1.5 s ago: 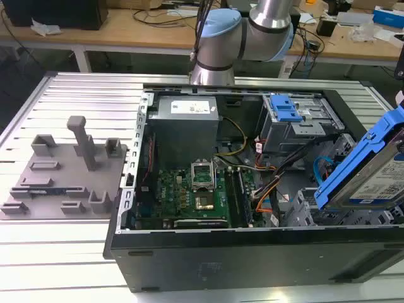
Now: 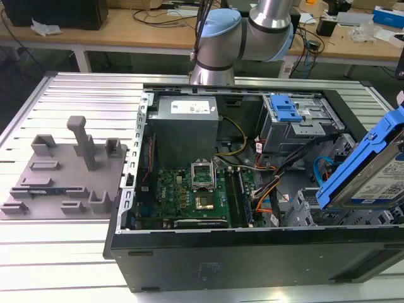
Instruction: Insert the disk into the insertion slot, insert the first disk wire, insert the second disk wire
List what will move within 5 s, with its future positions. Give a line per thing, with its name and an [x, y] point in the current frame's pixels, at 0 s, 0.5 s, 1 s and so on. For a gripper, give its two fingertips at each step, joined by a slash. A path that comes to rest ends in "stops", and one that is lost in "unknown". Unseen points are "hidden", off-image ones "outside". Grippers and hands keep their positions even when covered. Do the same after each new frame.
hard disk in blue caddy: [391, 162] [392, 161] [392, 161] [392, 160] [393, 159] [393, 159] [392, 158] [387, 152] [382, 149] [378, 148] [375, 148]
gripper: [393, 131]/outside [399, 130]/outside [399, 128]/outside [394, 127]/outside [393, 128]/outside [393, 128]/outside [392, 127]/outside [387, 121]/[400, 139] [382, 119]/[395, 136] [376, 117]/[389, 134] [372, 118]/[385, 135]

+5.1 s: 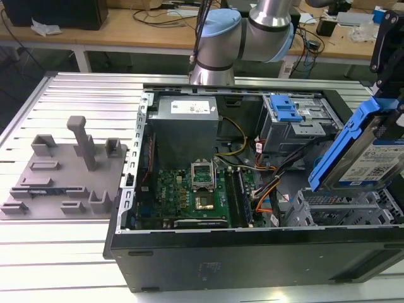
hard disk in blue caddy: [375, 148] [375, 149] [374, 150] [372, 152] [371, 155] [370, 157] [368, 160] [365, 164] [362, 168] [357, 173] [353, 178]
gripper: [372, 118]/[385, 135] [372, 119]/[384, 136] [371, 120]/[383, 137] [370, 122]/[382, 139] [369, 125]/[381, 142] [367, 128]/[379, 145] [365, 131]/[376, 148] [363, 135]/[374, 152] [360, 139]/[371, 156] [356, 146]/[367, 162] [352, 153]/[361, 170]

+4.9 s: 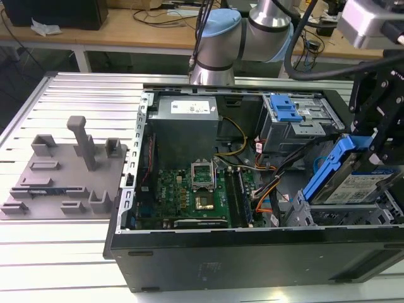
hard disk in blue caddy: [353, 177] [350, 181] [347, 185] [343, 191] [334, 203] [328, 211] stops
gripper: [353, 152]/[362, 168] [349, 159]/[358, 176] [346, 163]/[355, 181] [345, 161]/[356, 183] [344, 159]/[358, 185] [344, 159]/[358, 185] [344, 159]/[358, 185] [344, 159]/[358, 185] [343, 158]/[358, 184] [336, 151]/[348, 176] [335, 153]/[349, 175]

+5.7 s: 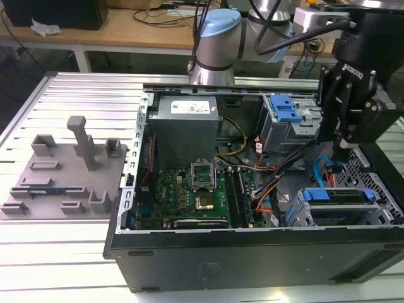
gripper: [324, 141]/[337, 159] [329, 141]/[342, 157] [335, 143]/[349, 160] [339, 149]/[353, 165] [338, 153]/[351, 168] [335, 148]/[347, 160] [340, 144]/[352, 155] [340, 143]/[352, 153] [339, 149]/[345, 156] stops

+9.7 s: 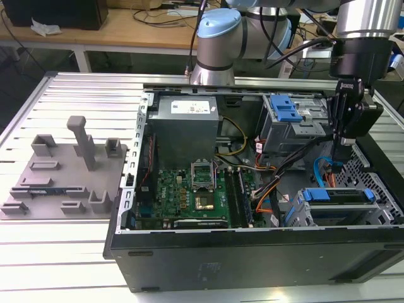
gripper: [342, 157]/[343, 158] [344, 158]/[346, 159] [345, 156]/[346, 157] [341, 153]/[343, 155] [342, 156]/[344, 157] [346, 162]/[347, 164] [346, 165]/[348, 167] [344, 161]/[345, 163] [345, 161]/[346, 164] [348, 163]/[350, 166] [349, 164]/[351, 167]

